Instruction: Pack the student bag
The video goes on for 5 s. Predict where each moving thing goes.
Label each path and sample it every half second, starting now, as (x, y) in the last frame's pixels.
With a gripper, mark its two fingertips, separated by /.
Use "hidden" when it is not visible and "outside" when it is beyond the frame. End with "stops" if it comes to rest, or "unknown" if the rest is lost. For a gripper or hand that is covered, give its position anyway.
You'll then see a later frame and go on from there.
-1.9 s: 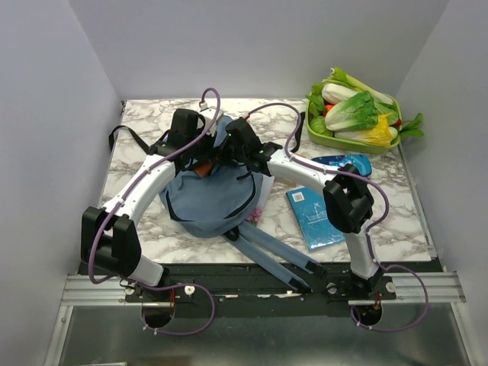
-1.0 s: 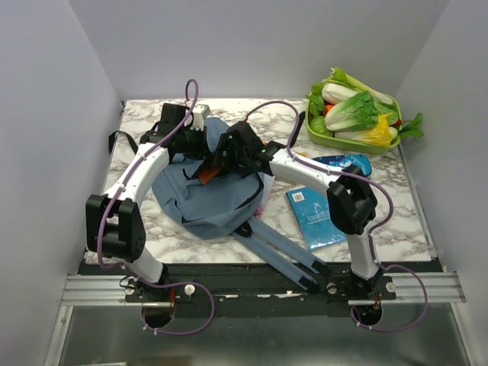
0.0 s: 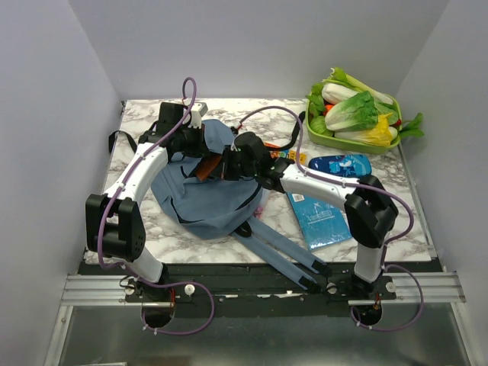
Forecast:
brown wallet: (210, 168) (209, 168) (206, 169) (206, 170) (206, 172) (206, 174) stops
robot's left gripper: (208, 152)/(208, 152) (208, 152)/(208, 152) (208, 152)/(208, 152) (205, 154)/(206, 154) (179, 165)/(182, 166) (183, 186)/(185, 187) (182, 186)/(189, 191) (189, 185)/(189, 185) (189, 184)/(189, 185) (189, 183)/(189, 183) (172, 173)/(177, 175)
robot's right gripper: (212, 173)/(212, 173) (209, 175)/(209, 175) (204, 172)/(204, 172) (206, 175)/(207, 175) (210, 174)/(210, 174) (208, 174)/(208, 174) (214, 180)/(214, 180) (206, 174)/(206, 174) (213, 183)/(213, 183) (200, 169)/(200, 169) (202, 168)/(210, 167)

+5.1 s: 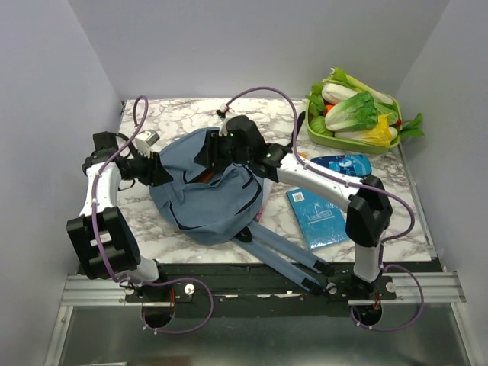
robot's left gripper: (168, 175)/(173, 177) (160, 183)/(165, 186) (161, 185)/(166, 187) (163, 188)/(168, 190) (163, 188)/(168, 190) (184, 187)/(188, 191) (181, 182)/(187, 187) (183, 181)/(191, 191) (190, 183)/(191, 184) (185, 176)/(185, 176) (181, 169)/(181, 169)
robot's right gripper: (194, 161)/(204, 160) (184, 182)/(197, 179) (183, 180)/(193, 177) (180, 180)/(188, 178) (184, 182)/(184, 182) (182, 176)/(182, 176) (183, 178)/(183, 178) (183, 177)/(183, 177) (188, 172)/(188, 172) (196, 159)/(196, 159) (214, 143)/(214, 143)

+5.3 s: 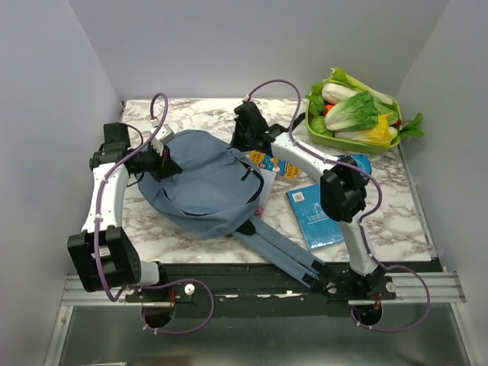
blue backpack: (205, 188) (216, 187) (219, 187) (221, 188) (222, 188) (222, 188) (219, 186) (221, 186) (222, 187) stops
robot's left gripper: (181, 168)/(181, 168) (178, 154)/(187, 160) (233, 155)/(240, 165) (253, 164)/(259, 173) (255, 175)/(258, 182) (237, 166)/(243, 177) (229, 148)/(229, 148) (210, 148)/(212, 150) (244, 198)/(245, 201) (252, 179)/(253, 183) (260, 193)/(262, 197)
robot's right gripper: (234, 143)/(234, 143) (242, 137)/(255, 141) (261, 155)/(277, 159) (274, 190)/(275, 190) (268, 188)/(282, 191) (260, 175)/(275, 177) (256, 181)/(268, 183) (243, 198)/(254, 198) (252, 177)/(261, 177) (266, 203)/(269, 203) (268, 205)/(268, 205)

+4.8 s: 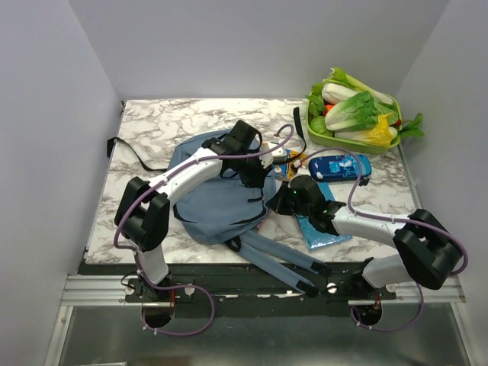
robot's left gripper: (262, 183)/(263, 186) (255, 202)/(256, 208) (255, 191)/(258, 208) (256, 199)/(256, 199) (257, 194)/(257, 194) (253, 198)/(254, 202) (254, 192)/(256, 203) (257, 198)/(257, 198) (258, 192)/(258, 192) stops
robot's right gripper: (268, 204)/(268, 204) (265, 205)/(265, 205) (265, 205)/(265, 205) (266, 205)/(266, 205) (273, 194)/(278, 195) (263, 185)/(277, 189) (269, 196)/(283, 200) (273, 199)/(286, 204) (268, 177)/(283, 184) (259, 172)/(276, 179) (265, 173)/(265, 173)

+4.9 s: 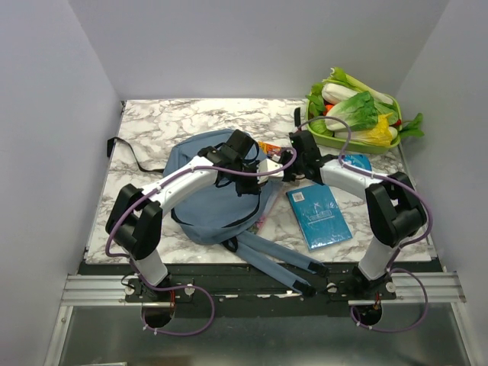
blue backpack: (220, 190) (215, 181) (210, 176) (208, 178) (208, 178) (208, 177) (211, 175) stops
robot's left gripper: (258, 194)/(258, 194) (253, 194)/(253, 194) (232, 211)/(232, 211) (234, 208)/(234, 208) (234, 208)/(234, 208) (221, 206)/(221, 206) (176, 211)/(176, 211) (160, 201)/(160, 201) (167, 178)/(173, 184) (213, 175)/(218, 183) (228, 170)/(233, 179)
robot's right gripper: (266, 177)/(266, 177) (263, 159)/(263, 159) (255, 146)/(265, 149) (256, 175)/(276, 181) (247, 193)/(256, 196) (252, 189)/(252, 189) (255, 183)/(255, 183) (250, 182)/(250, 182) (247, 178)/(264, 182) (255, 180)/(272, 183) (264, 194)/(281, 197)

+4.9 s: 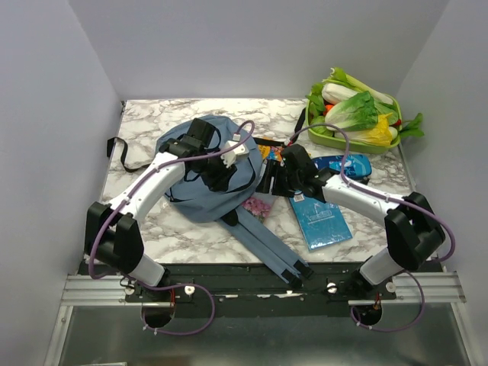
blue backpack: (210, 173) (208, 173) (208, 173) (208, 173) (208, 173) (208, 173) (207, 172) (202, 169) (196, 166) stops
teal book: (319, 216) (319, 216) (319, 216) (318, 216) (316, 214) (311, 210) (297, 209) (294, 209) (294, 210) stops
white book with pink flowers: (258, 191) (258, 191) (258, 191) (258, 191) (258, 191) (258, 191) (257, 190) (250, 188) (242, 185) stops
robot's left gripper: (223, 181)/(227, 189) (274, 189)/(276, 199) (290, 205)/(293, 211) (284, 212)/(286, 216) (286, 206)/(289, 210) (297, 198)/(300, 203) (287, 195)/(290, 200) (271, 196)/(273, 201) (260, 198)/(262, 203) (270, 208)/(272, 213) (296, 196)/(299, 201)
robot's right gripper: (257, 189)/(272, 192) (320, 182)/(340, 196) (335, 198)/(355, 213) (324, 200)/(342, 214) (321, 202)/(338, 215) (309, 202)/(326, 214) (300, 202)/(315, 214) (307, 202)/(324, 215) (306, 198)/(322, 211) (300, 192)/(315, 205) (297, 191)/(311, 203)

